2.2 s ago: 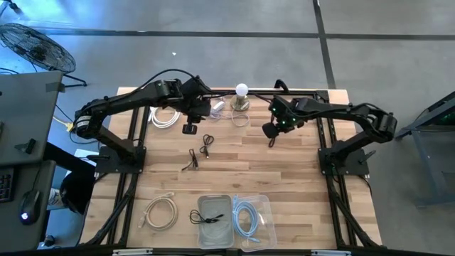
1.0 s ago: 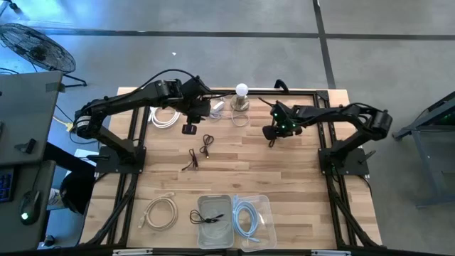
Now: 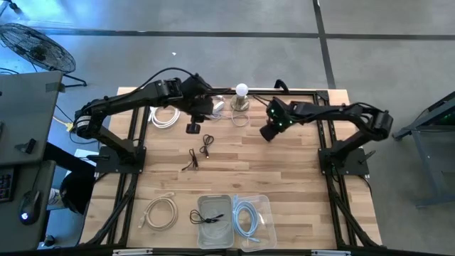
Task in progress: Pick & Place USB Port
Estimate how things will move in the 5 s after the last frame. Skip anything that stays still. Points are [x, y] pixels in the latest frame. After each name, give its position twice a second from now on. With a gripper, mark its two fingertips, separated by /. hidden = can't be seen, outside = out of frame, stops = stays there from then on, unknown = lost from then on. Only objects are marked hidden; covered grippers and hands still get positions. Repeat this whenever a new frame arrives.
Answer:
black bundled cable: [269, 129] [259, 113] [252, 118] [246, 122] [240, 126] [239, 126] [239, 122] [221, 126] [208, 155] [202, 192] [202, 214]
robot's left gripper: [211, 115]/[211, 119] [227, 116]/[226, 121] [235, 114]/[233, 119] [240, 110]/[235, 123] [243, 112]/[237, 125] [242, 118]/[239, 125] [241, 120]/[240, 122] [222, 115]/[221, 118] [211, 151]/[210, 153] [202, 189]/[203, 192] [203, 206]/[204, 208]
robot's right gripper: [268, 131]/[269, 131] [256, 111]/[257, 110] [251, 121]/[252, 119] [247, 125]/[247, 123] [239, 129]/[239, 128] [239, 129]/[239, 128] [239, 129]/[239, 125] [249, 122]/[250, 111] [268, 117]/[269, 105] [277, 125]/[276, 113] [278, 134]/[276, 122]

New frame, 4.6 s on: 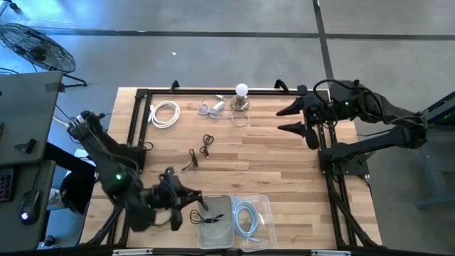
black bundled cable: [201, 198] [202, 218] [206, 220] [211, 226] [210, 224] [214, 221] [227, 218] stops
black looped USB cable: [205, 217] [205, 217] [205, 217] [205, 217] [206, 217] [208, 219] [211, 227] stops
robot's left gripper: [201, 193]/[202, 195] [203, 211]/[203, 213] [209, 214]/[210, 216] [214, 219]/[215, 220] [213, 216]/[213, 218] [211, 213]/[213, 219] [219, 199]/[220, 205] [228, 171]/[228, 177] [196, 128]/[197, 136] [180, 106]/[181, 114] [164, 109]/[165, 116]
robot's right gripper: [277, 128]/[276, 116] [278, 136]/[276, 123] [279, 141]/[277, 128] [279, 142]/[277, 129] [279, 142]/[277, 130] [279, 141]/[277, 130] [275, 147]/[273, 135] [276, 151]/[273, 139] [273, 141]/[273, 129] [272, 135]/[272, 123] [272, 134]/[272, 122]

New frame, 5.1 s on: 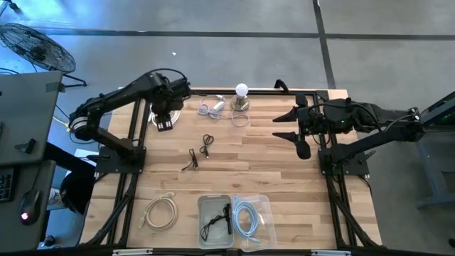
white coiled cable: [165, 114] [165, 114] [165, 114] [165, 114] [165, 108] [166, 102] [162, 86] [178, 95] [200, 111] [221, 127] [225, 130]
robot's left gripper: [162, 112]/[163, 119] [168, 111]/[170, 117] [168, 109]/[170, 114] [168, 118]/[171, 123] [168, 124]/[169, 125] [169, 110]/[169, 111] [170, 95]/[170, 96] [195, 124]/[195, 126] [214, 141]/[213, 143] [218, 146]/[217, 148] [223, 151]/[222, 153]
robot's right gripper: [272, 134]/[272, 122] [272, 133]/[273, 121] [271, 130]/[272, 118] [271, 129]/[272, 118] [271, 127]/[273, 115] [271, 127]/[272, 116] [267, 137]/[266, 124] [251, 124]/[251, 111] [246, 125]/[246, 112] [240, 128]/[238, 116] [234, 128]/[231, 116]

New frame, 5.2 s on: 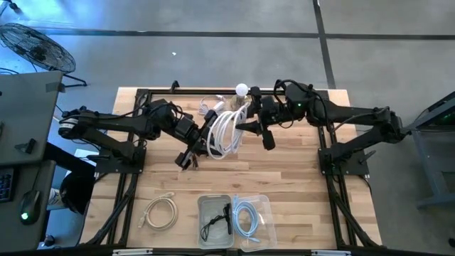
white coiled cable: [227, 132] [233, 134] [261, 131] [261, 166] [261, 201] [259, 222] [254, 223] [249, 224] [249, 221] stops
robot's left gripper: [224, 151]/[222, 153] [226, 146]/[224, 151] [213, 113]/[212, 118] [202, 108]/[202, 112] [210, 135]/[209, 140] [204, 161]/[202, 166] [199, 169]/[197, 174] [198, 172]/[196, 177] [197, 172]/[196, 177] [198, 167]/[196, 172] [184, 147]/[184, 151]
robot's right gripper: [233, 126]/[232, 119] [236, 116]/[236, 116] [263, 114]/[263, 113] [283, 165]/[283, 165] [278, 194]/[278, 194] [258, 209]/[258, 208] [255, 217]/[255, 216] [254, 216]/[254, 215] [251, 206]/[252, 200] [243, 204]/[242, 195] [252, 180]/[249, 168]

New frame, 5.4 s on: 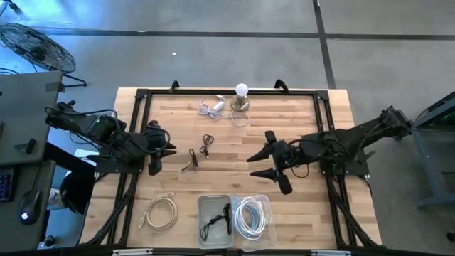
small black USB cable: [191, 160] [191, 160] [191, 160] [191, 160] [191, 160] [191, 160] [192, 160] [191, 160] [190, 159] [189, 182] [199, 203]
robot's left gripper: [176, 148]/[177, 152] [174, 138]/[178, 147] [179, 154]/[186, 161] [188, 155]/[195, 162] [192, 155]/[198, 161] [188, 158]/[195, 165] [192, 155]/[198, 162] [193, 162]/[193, 163] [194, 157]/[194, 157] [198, 186]/[198, 186] [209, 203]/[209, 203]
robot's right gripper: [250, 173]/[247, 161] [253, 179]/[248, 167] [262, 167]/[258, 154] [265, 168]/[261, 155] [267, 172]/[262, 159] [267, 173]/[263, 160] [268, 175]/[263, 162] [269, 176]/[264, 163] stops

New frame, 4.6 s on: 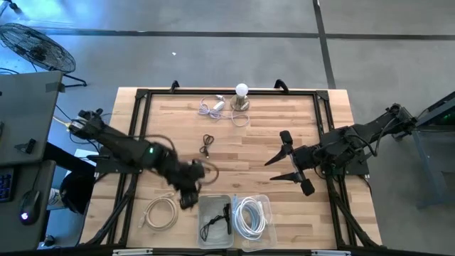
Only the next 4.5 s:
small black USB cable: [189, 188] [201, 207] [206, 212] [211, 217] [213, 217] [215, 213] stops
gray plastic tray: [215, 222] [215, 222] [215, 222] [215, 222] [210, 215] [214, 213] stops
robot's left gripper: [198, 194]/[199, 195] [210, 205]/[210, 205] [211, 208]/[211, 208] [218, 219]/[218, 220] [224, 215]/[226, 217] [236, 205]/[240, 209] [211, 207]/[216, 211] [195, 163]/[201, 169] [193, 140]/[198, 146] [200, 141]/[204, 146]
robot's right gripper: [270, 179]/[265, 166] [270, 178]/[265, 165] [270, 178]/[265, 165] [269, 176]/[265, 163] [279, 193]/[272, 181] [298, 198]/[288, 187] [304, 194]/[293, 183] [303, 194]/[293, 182] [300, 191]/[290, 179] [298, 189]/[289, 177]

